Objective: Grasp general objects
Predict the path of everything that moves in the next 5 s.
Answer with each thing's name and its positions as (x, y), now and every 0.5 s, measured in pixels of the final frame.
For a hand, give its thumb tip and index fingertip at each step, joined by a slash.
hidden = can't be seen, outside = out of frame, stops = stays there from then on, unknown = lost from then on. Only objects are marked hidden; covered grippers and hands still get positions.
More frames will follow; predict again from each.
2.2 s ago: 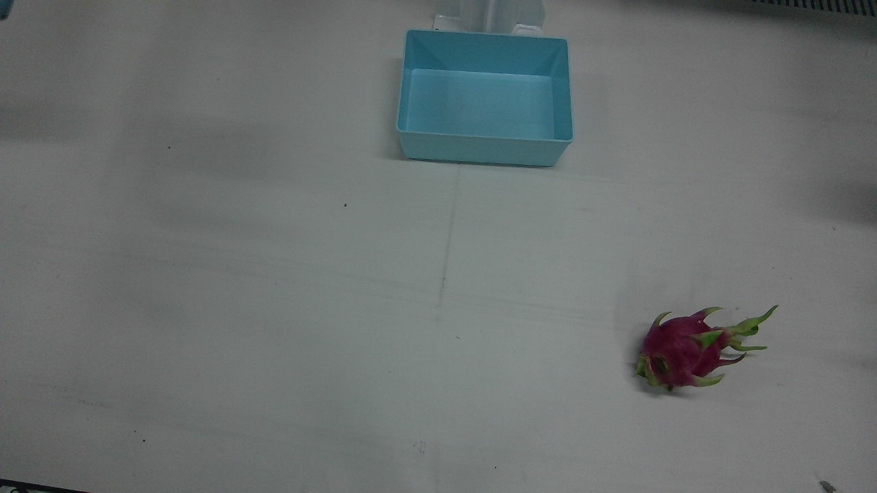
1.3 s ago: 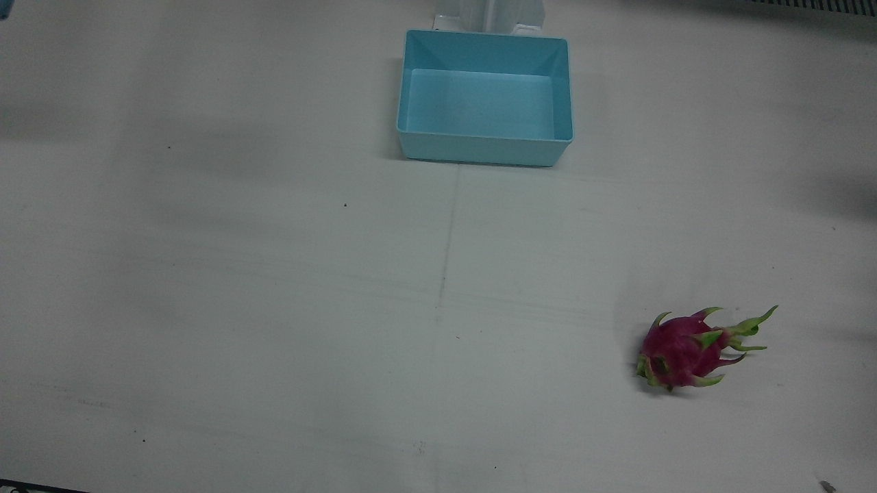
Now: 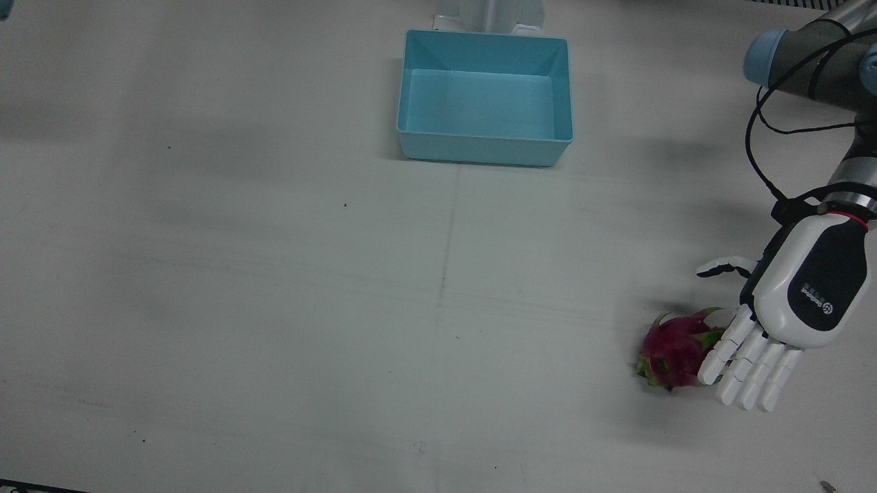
pink dragon fruit: (691, 351) (691, 351) (691, 351) (691, 351) (691, 351) (691, 351) (690, 351) (688, 351) (688, 344) (689, 336) (668, 321)
white five-fingered robot hand: (699, 273)/(704, 379) (670, 270)/(672, 378) (690, 283)/(700, 396) (693, 283)/(698, 403) (679, 283)/(675, 397) (662, 286)/(648, 388) (655, 288)/(639, 387) (657, 290)/(649, 396) (665, 289)/(652, 387) (674, 288)/(653, 374) (658, 277)/(631, 357)

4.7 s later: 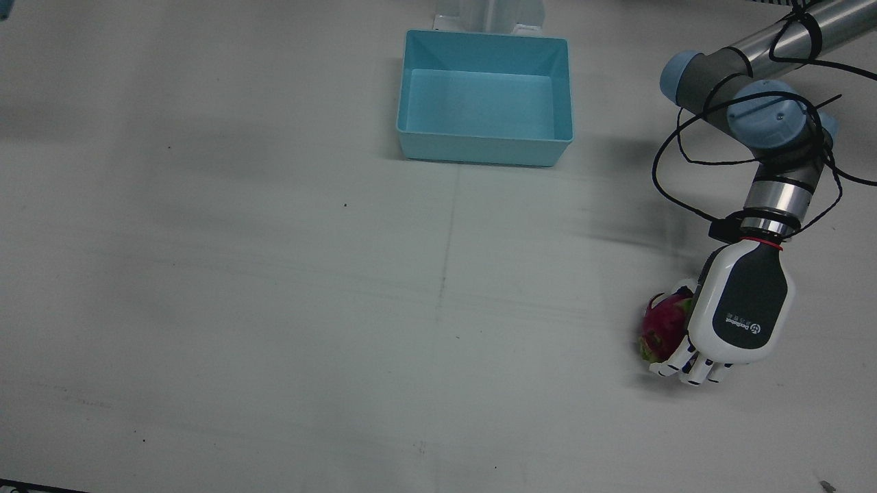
pink dragon fruit: (689, 333) (652, 313) (614, 293) (540, 239) (505, 197) (488, 160) (472, 124) (480, 104) (483, 106) (486, 108) (489, 109)
white five-fingered robot hand: (678, 288)/(654, 368) (643, 269)/(613, 348) (607, 250)/(572, 327) (540, 201)/(487, 264) (504, 157)/(445, 212) (480, 117)/(422, 166) (458, 77)/(400, 120) (463, 59)/(406, 92) (471, 63)/(407, 102) (479, 68)/(409, 112) (487, 72)/(411, 123)

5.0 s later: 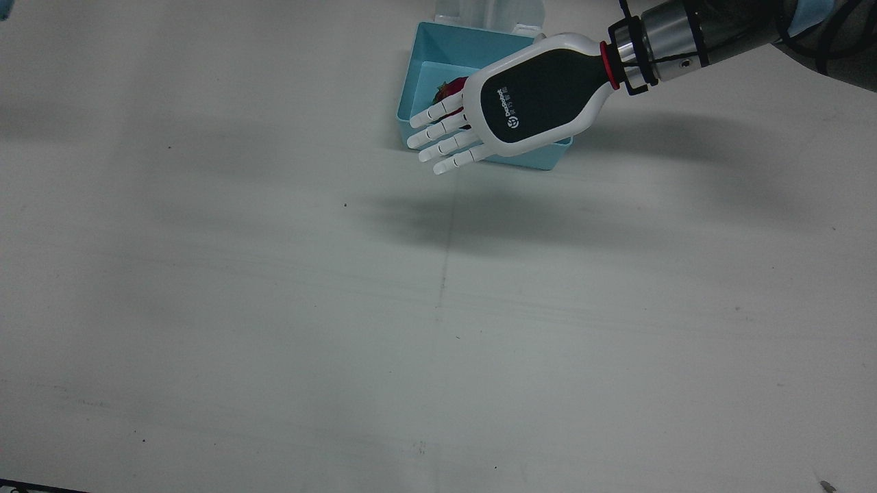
pink dragon fruit: (489, 110) (489, 110) (489, 110) (489, 110) (489, 110) (489, 110) (489, 110) (489, 110) (490, 108) (492, 103) (559, 193)
metal reacher tool with green handle: hidden hidden hidden hidden hidden hidden (634, 293) (641, 292) (646, 292) (640, 293) (661, 336)
white five-fingered robot hand: (488, 73)/(411, 123) (547, 151)/(492, 233) (605, 229)/(572, 343) (656, 297)/(643, 438) outside outside outside outside outside outside outside
human hand: outside outside outside outside outside outside outside outside (812, 446)/(776, 475) (782, 429)/(725, 442) outside

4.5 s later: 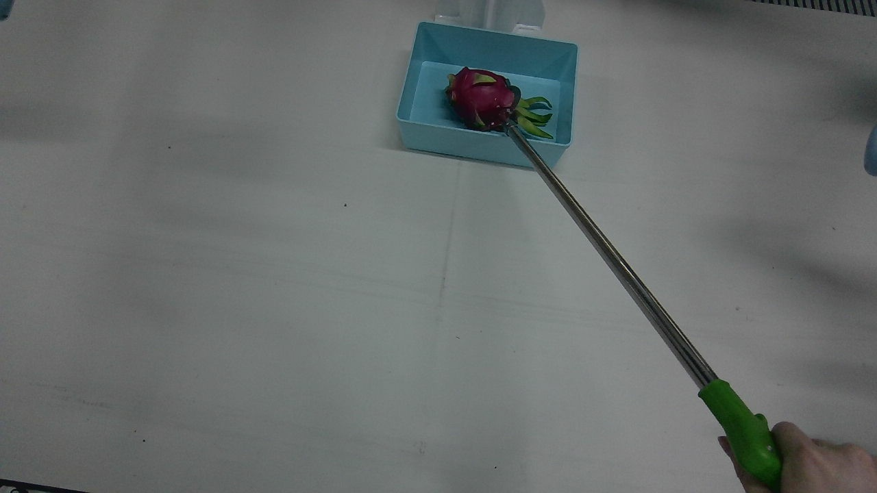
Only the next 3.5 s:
pink dragon fruit: (492, 103) (561, 196) (631, 289) (670, 336) (648, 293) stops
metal reacher tool with green handle: (640, 293) (662, 337) (684, 380) (710, 408) (743, 403) hidden hidden hidden

